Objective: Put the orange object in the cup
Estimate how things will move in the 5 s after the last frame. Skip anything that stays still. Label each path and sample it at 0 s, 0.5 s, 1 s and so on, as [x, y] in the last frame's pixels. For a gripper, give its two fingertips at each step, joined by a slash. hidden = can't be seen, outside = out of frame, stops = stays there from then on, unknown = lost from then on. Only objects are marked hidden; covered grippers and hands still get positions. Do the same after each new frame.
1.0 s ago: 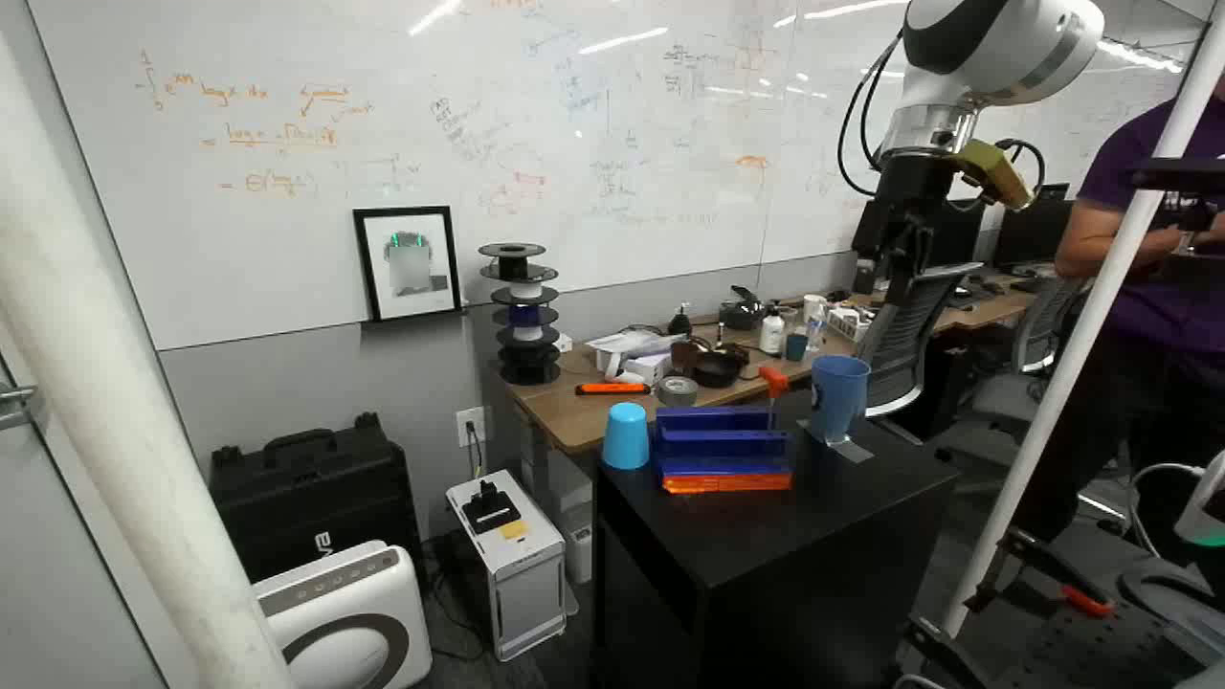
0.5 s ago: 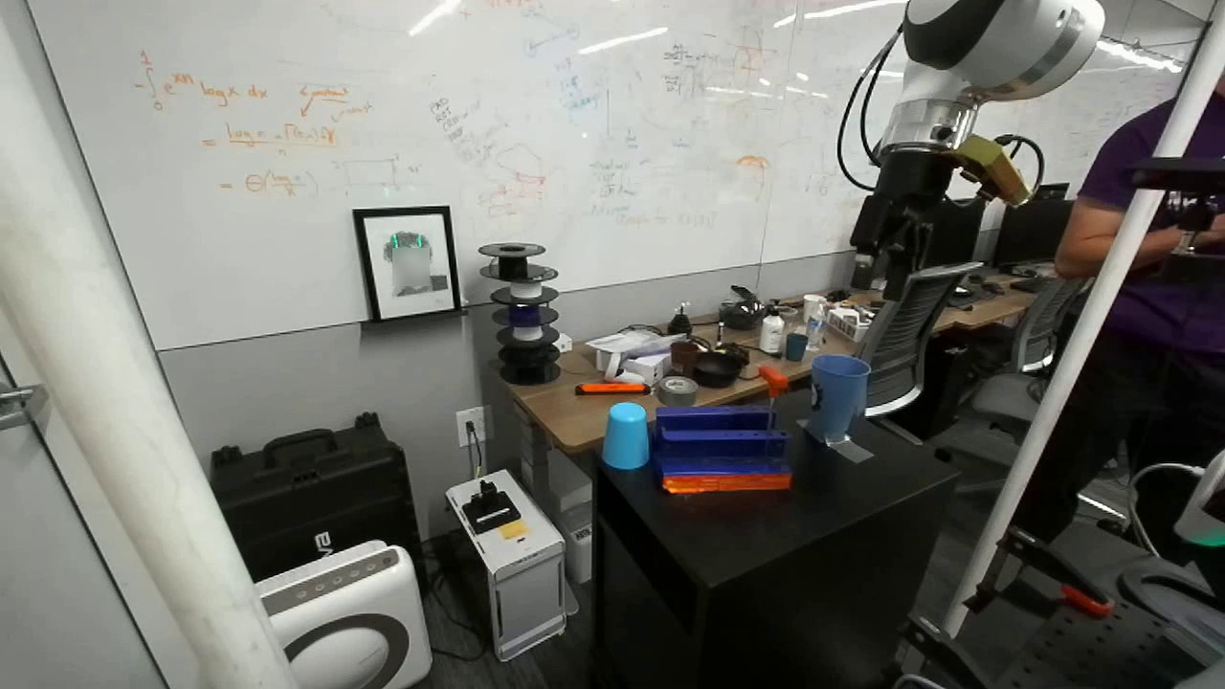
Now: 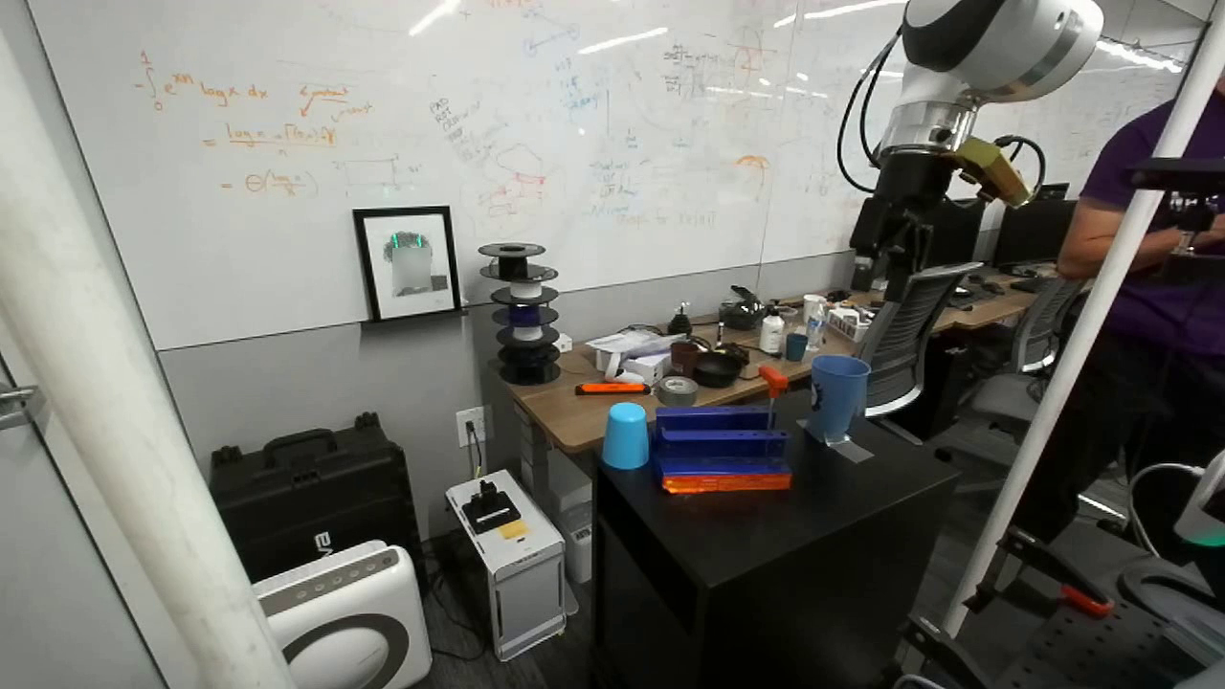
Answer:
orange T-handle hex key: [771, 406] [771, 406] [771, 406] [772, 406] [774, 405] [778, 399] [789, 356] [823, 289] [850, 297] [836, 336] [823, 372]
gripper: [893, 303]/[863, 294] [846, 310]/[802, 311] [805, 346]/[755, 349] [800, 385]/[754, 392] [786, 405]/[769, 409] [784, 395]/[776, 397] [796, 350]/[788, 353] [829, 276]/[822, 280] [852, 285]/[845, 288] [838, 323]/[832, 326] [835, 332]/[813, 344]

